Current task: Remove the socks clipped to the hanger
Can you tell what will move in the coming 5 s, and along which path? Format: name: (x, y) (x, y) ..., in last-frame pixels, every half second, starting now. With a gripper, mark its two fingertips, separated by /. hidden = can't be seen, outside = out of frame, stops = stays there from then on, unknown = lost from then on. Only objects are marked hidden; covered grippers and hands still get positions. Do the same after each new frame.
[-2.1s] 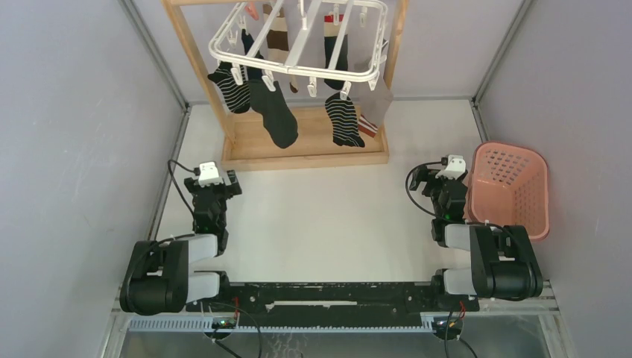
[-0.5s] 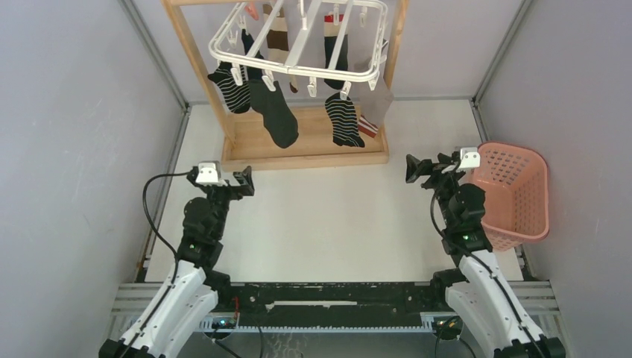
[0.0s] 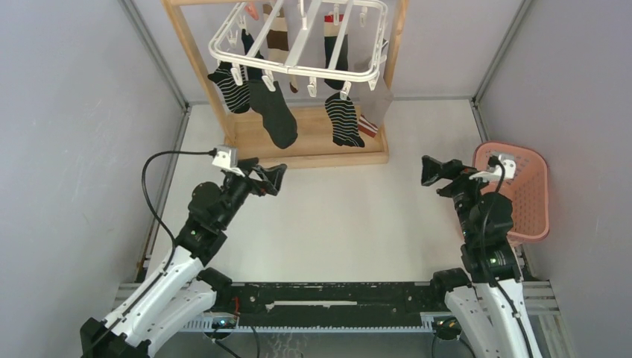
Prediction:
pink plastic basket: (505, 194) (505, 194) (505, 194) (505, 194) (502, 194) (465, 197) (426, 200) (389, 202) (354, 202) (326, 205) (314, 208)
robot's left gripper: (259, 159)/(284, 165) (276, 167)/(302, 174) (271, 182)/(301, 188) (269, 187)/(298, 190) (270, 189)/(299, 192) (268, 190)/(298, 192) (262, 190)/(292, 191) (249, 189)/(278, 186) (246, 190)/(276, 186) (244, 192)/(273, 187) (238, 193)/(267, 186)
robot's right gripper: (426, 156)/(452, 163) (461, 143)/(490, 162) (469, 165)/(495, 184) (462, 175)/(486, 193) (461, 180)/(474, 189) (445, 180)/(448, 182) (396, 192)/(399, 193) (349, 202)/(352, 202) (314, 203)/(317, 203) (289, 211)/(299, 211) (285, 210)/(305, 207)

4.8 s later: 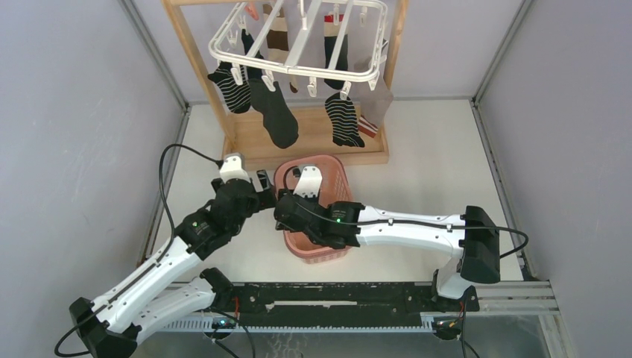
wooden hanger stand: (299, 101) (299, 101) (299, 101) (299, 101) (299, 101) (299, 101) (299, 101) (300, 102) (304, 106) (311, 114) (315, 121)
white clip hanger: (303, 40) (303, 40) (303, 40) (303, 40) (303, 40) (303, 40) (303, 40) (304, 40) (310, 47) (320, 56) (324, 64)
black sock with white stripes: (344, 122) (344, 122) (344, 122) (344, 122) (344, 122) (344, 122) (344, 122) (344, 123) (350, 131) (363, 145) (367, 153)
robot's left gripper: (243, 193)/(272, 187) (231, 192)/(260, 183) (220, 184)/(247, 171) (208, 183)/(233, 168) (206, 172)/(228, 157) (215, 163)/(234, 151) (221, 167)/(236, 157) (222, 165)/(231, 159) (225, 170)/(233, 164) (231, 180)/(239, 175) (232, 189)/(241, 184)
robot's right gripper: (278, 214)/(297, 213) (333, 185)/(352, 184) (391, 162)/(408, 167) (383, 154)/(397, 158) (380, 144)/(394, 148) (385, 147)/(398, 150) (385, 149)/(395, 152) (386, 151)/(392, 153) (391, 159)/(396, 161) (399, 169)/(405, 171) (401, 175)/(412, 178)

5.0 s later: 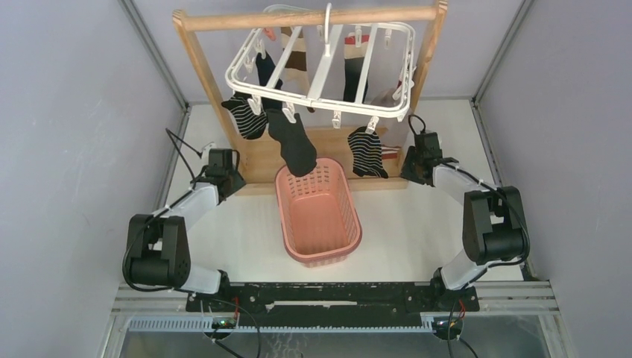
robot's left gripper: (232, 188)/(240, 183) (226, 193)/(249, 180) (226, 188)/(250, 174) (240, 191)/(264, 182) (246, 201)/(270, 196) (256, 204)/(279, 203) (262, 200)/(283, 201) (274, 198)/(294, 204) (288, 195)/(309, 203) (297, 195)/(319, 203) (307, 169)/(330, 181)
robot's right gripper: (401, 175)/(410, 178) (396, 176)/(419, 184) (408, 170)/(434, 180) (388, 196)/(416, 199) (375, 217)/(401, 216) (380, 221)/(403, 218) (395, 199)/(406, 196) (385, 172)/(410, 166) (370, 168)/(393, 160) (380, 161)/(383, 160) (382, 164)/(385, 163)

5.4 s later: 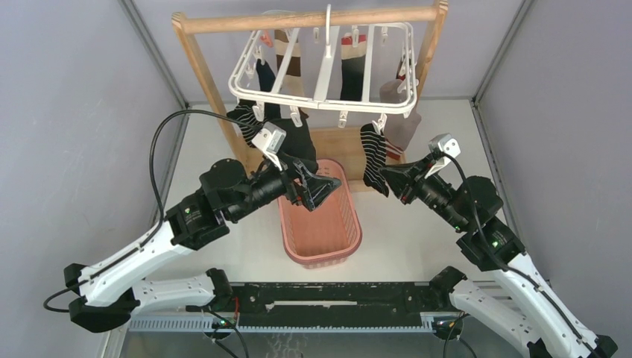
black sock with white stripes: (374, 158) (373, 158) (373, 156) (367, 153) (359, 158) (364, 154) (364, 149) (367, 147) (364, 154) (354, 165) (348, 168)
robot's left gripper: (316, 164)/(339, 180) (310, 161)/(332, 178) (305, 161)/(327, 178) (302, 161)/(325, 179) (300, 163)/(322, 181) (300, 163)/(322, 181) (299, 165)/(322, 183) (303, 164)/(327, 182) (319, 156)/(342, 175) (325, 145)/(348, 165) (324, 142)/(347, 163)
robot's right gripper: (379, 167)/(381, 166) (380, 169)/(381, 168) (375, 165)/(390, 158) (366, 162)/(389, 151) (355, 166)/(368, 156) (350, 167)/(371, 150) (347, 164)/(362, 154) (355, 159)/(355, 159) (350, 175)/(350, 175) (344, 185)/(344, 185) (336, 188)/(336, 188)

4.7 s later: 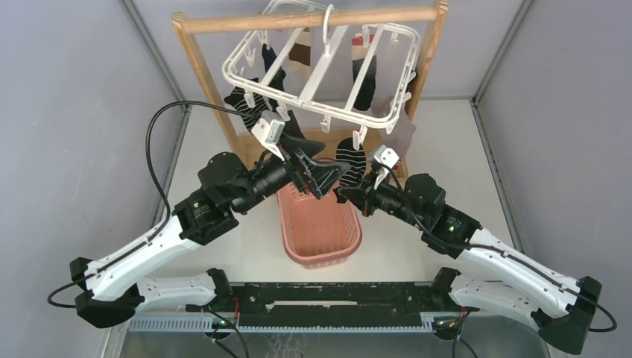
black sock with white stripes: (350, 167) (347, 169) (344, 171) (343, 171) (343, 171) (342, 172) (342, 172) (342, 172) (340, 172) (336, 171) (333, 170)
robot's left gripper: (325, 145)/(348, 164) (322, 134)/(343, 155) (334, 128)/(346, 155) (340, 129)/(350, 153) (315, 157)/(329, 178) (324, 170)/(334, 185) (333, 175)/(336, 182) (338, 181)/(338, 181) (333, 177)/(333, 177) (328, 175)/(328, 175) (325, 172)/(325, 172)
robot's right gripper: (340, 188)/(340, 188) (335, 189)/(335, 189) (331, 194)/(331, 194) (331, 195)/(331, 195) (330, 196)/(330, 196) (328, 198)/(328, 198) (328, 198)/(328, 198) (328, 198)/(328, 198) (325, 208)/(336, 189) (335, 205)/(350, 181) (350, 174)/(366, 153)

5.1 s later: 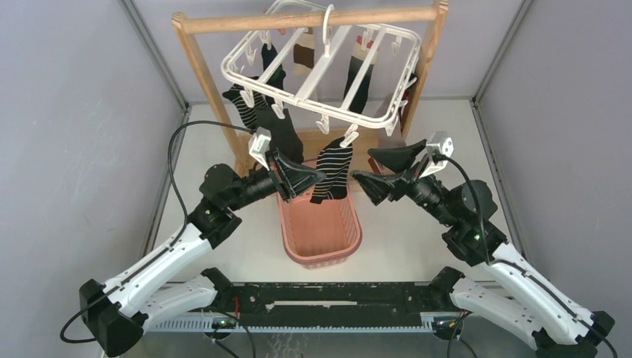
black sock with white stripes: (333, 170) (329, 170) (327, 169) (326, 168) (328, 168) (329, 167) (329, 168) (326, 171) (315, 193) (306, 210) (305, 212)
robot's left gripper: (325, 173)/(325, 173) (322, 173)/(322, 173) (320, 171)/(320, 171) (320, 172)/(320, 172) (320, 168)/(320, 168) (322, 169)/(322, 169) (322, 169)/(322, 169) (320, 172)/(320, 172) (314, 190)/(314, 190) (307, 197)/(307, 197) (307, 200)/(307, 200)
robot's right gripper: (351, 169)/(367, 150) (350, 150)/(360, 133) (347, 144)/(356, 128) (344, 141)/(353, 125) (347, 137)/(355, 122) (348, 133)/(351, 126) (349, 131)/(351, 127) (349, 131)/(351, 127) (349, 131)/(351, 127) (346, 133)/(350, 126) (343, 138)/(351, 126)

